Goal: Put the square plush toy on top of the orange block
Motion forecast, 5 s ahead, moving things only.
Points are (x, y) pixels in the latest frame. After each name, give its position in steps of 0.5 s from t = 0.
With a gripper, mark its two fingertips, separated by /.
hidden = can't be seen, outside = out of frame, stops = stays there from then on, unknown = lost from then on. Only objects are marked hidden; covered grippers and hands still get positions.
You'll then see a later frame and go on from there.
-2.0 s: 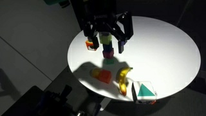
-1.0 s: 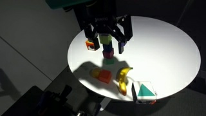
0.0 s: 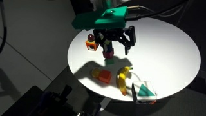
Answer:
gripper: (126, 54)/(107, 51) (128, 59)/(109, 56) (131, 67)/(112, 63) (136, 75)/(117, 69) (140, 77)/(120, 71) (139, 78)/(120, 72) (139, 83)/(120, 76) (145, 90)/(124, 81) (147, 94)/(126, 85) (151, 94)/(130, 86) (153, 95)/(132, 87)

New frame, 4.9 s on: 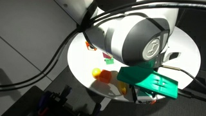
white plush cube with teal triangle: (144, 92) (144, 93) (144, 97) (145, 98) (146, 88) (143, 74) (140, 67) (138, 65) (136, 66) (133, 65) (127, 66)
gripper: (153, 95)/(131, 87) (152, 96)/(132, 88) (147, 96)/(137, 92) (147, 98)/(143, 96) (149, 86)/(145, 85) (144, 69)/(140, 68) (141, 62)/(137, 61) (137, 61)/(134, 60) (137, 61)/(134, 60) (133, 61)/(130, 60) (127, 62)/(124, 61)

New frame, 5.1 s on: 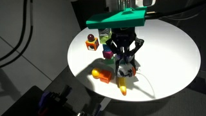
white plush cube with teal triangle: (126, 67) (120, 69) (116, 69) (113, 68) (111, 68) (108, 69) (106, 70) stops
gripper: (126, 63)/(123, 63) (120, 65)/(117, 65) (115, 65)/(113, 65) (112, 65)/(110, 65) (109, 63)/(107, 63) (106, 63)/(104, 63) (105, 67)/(102, 67) (104, 67)/(102, 67) (104, 67)/(102, 67) (106, 67)/(104, 67) (106, 66)/(104, 66)

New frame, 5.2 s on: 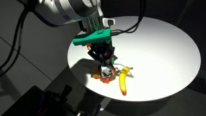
gripper: (106, 66)/(104, 66) (108, 66)/(101, 66) (112, 64)/(96, 65) (113, 64)/(96, 65) (112, 62)/(96, 64) (110, 60)/(94, 62) (108, 57)/(91, 59) (104, 52)/(87, 53) (102, 46)/(85, 45) (100, 44)/(84, 42) (93, 43)/(77, 40)

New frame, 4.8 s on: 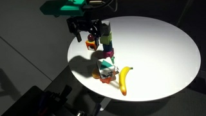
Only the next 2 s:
gripper: (96, 44)/(80, 41) (88, 40)/(72, 38) (85, 36)/(69, 33) stops

